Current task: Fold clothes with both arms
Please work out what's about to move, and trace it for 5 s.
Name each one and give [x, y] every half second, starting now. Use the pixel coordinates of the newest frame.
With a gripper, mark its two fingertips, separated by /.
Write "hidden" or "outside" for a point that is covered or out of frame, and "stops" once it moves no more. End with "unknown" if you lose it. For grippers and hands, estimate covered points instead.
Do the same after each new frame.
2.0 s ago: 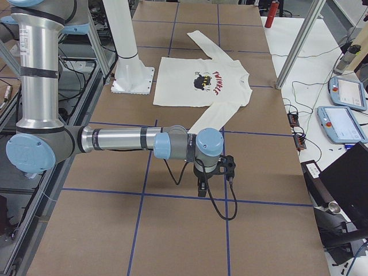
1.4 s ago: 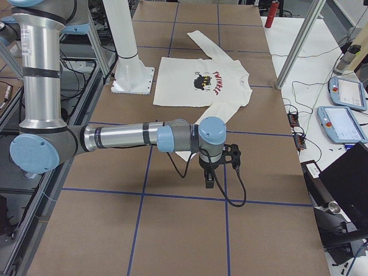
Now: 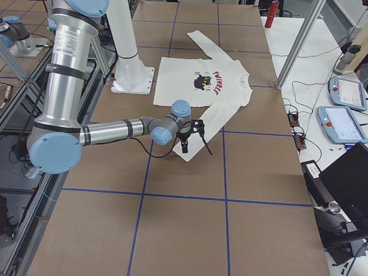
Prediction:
robot's right gripper: [184, 138]/[185, 152] [182, 144]/[182, 158] [182, 148]/[181, 162] [182, 146]/[182, 160] [182, 148]/[182, 162] [182, 154]/[182, 157] [185, 150]/[185, 150] [207, 118]/[207, 119] [228, 77]/[228, 78] [230, 52]/[230, 52] [223, 55]/[223, 56]

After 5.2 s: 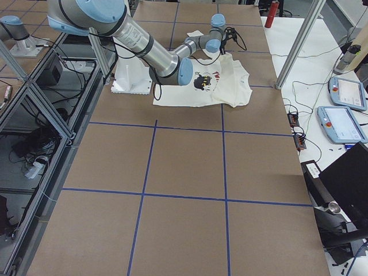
robot's left gripper: outside/[213, 3] outside/[213, 3] outside/[214, 3] [213, 6]/[214, 9] [202, 14]/[205, 18] [195, 25]/[199, 29] [193, 27]/[197, 32] [192, 29]/[195, 34] [192, 30]/[194, 35] stops
robot's right gripper: [222, 54]/[222, 55] [220, 46]/[221, 49] [218, 40]/[220, 51] [220, 47]/[221, 57] [224, 68]/[226, 79] [224, 78]/[226, 88] stops

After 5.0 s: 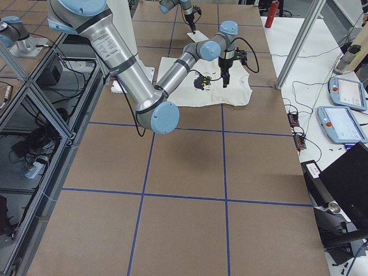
robot's left gripper: [193, 33]/[194, 35] [193, 33]/[194, 35] [191, 30]/[194, 35] [191, 31]/[193, 36] [191, 32]/[193, 36] [192, 34]/[192, 35] [192, 35]/[192, 35] [202, 38]/[202, 38] [221, 40]/[221, 40] [236, 48]/[236, 49] [235, 68]/[235, 69]
robot's right gripper: [222, 77]/[224, 87] [222, 76]/[224, 87] [222, 76]/[224, 87] [222, 77]/[224, 87] [222, 77]/[225, 87] [222, 76]/[225, 87] [220, 80]/[223, 91] [213, 91]/[214, 102] [206, 98]/[207, 109] stops

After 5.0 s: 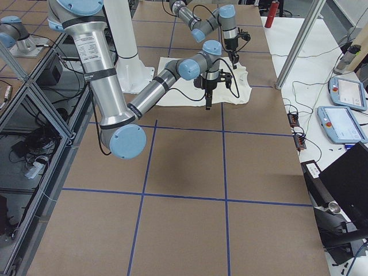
robot's left gripper: [234, 69]/[235, 69] [230, 84]/[231, 84] [227, 87]/[229, 90] [224, 77]/[226, 81] [219, 57]/[219, 62] [208, 42]/[206, 49] [201, 34]/[199, 40] stops
robot's right gripper: [207, 98]/[208, 109] [208, 97]/[208, 109] [208, 97]/[209, 109] [208, 96]/[208, 107] [206, 88]/[206, 100] [190, 86]/[189, 97] [168, 91]/[166, 101] [160, 96]/[158, 105] [159, 98]/[157, 107] [159, 100]/[156, 108] [157, 103]/[156, 106]

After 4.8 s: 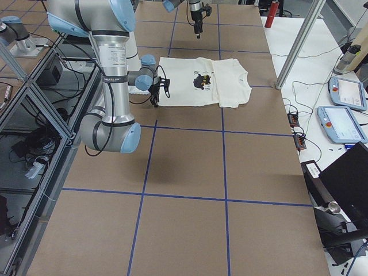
robot's left gripper: [201, 34]/[198, 39] [201, 34]/[198, 39] [201, 35]/[199, 41] [185, 46]/[186, 52] [164, 54]/[166, 60] [162, 56]/[164, 62] [162, 56]/[165, 62] [163, 57]/[164, 62] [162, 59]/[163, 61] [162, 59]/[162, 60] [161, 57]/[161, 57]
robot's right gripper: [158, 102]/[156, 107] [157, 103]/[156, 105] [157, 99]/[157, 99] [161, 94]/[161, 94] [163, 92]/[163, 92] [163, 89]/[163, 89] stops

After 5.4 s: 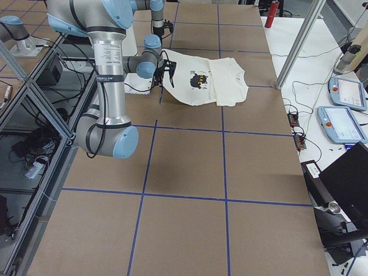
cream long-sleeve shirt with cat print: [202, 79] [195, 79] [192, 80] [196, 81] [201, 81] [203, 81] [205, 81] stops
robot's left gripper: [159, 48]/[159, 49] [152, 43]/[152, 43] [153, 41]/[153, 41] [169, 40]/[169, 40] [186, 43]/[186, 43] [197, 44]/[198, 44] [206, 48]/[207, 48] [211, 52]/[211, 52] [213, 54]/[213, 54] [215, 54]/[215, 54] [214, 49]/[218, 53]
robot's right gripper: [158, 85]/[157, 86] [143, 80]/[143, 80] [155, 74]/[155, 75] [180, 74]/[180, 75] [199, 80]/[199, 80] [211, 87]/[211, 87] [221, 90]/[221, 91] [225, 90]/[225, 90] [228, 94]/[228, 95] [229, 95]/[229, 96] [225, 91]/[223, 98]

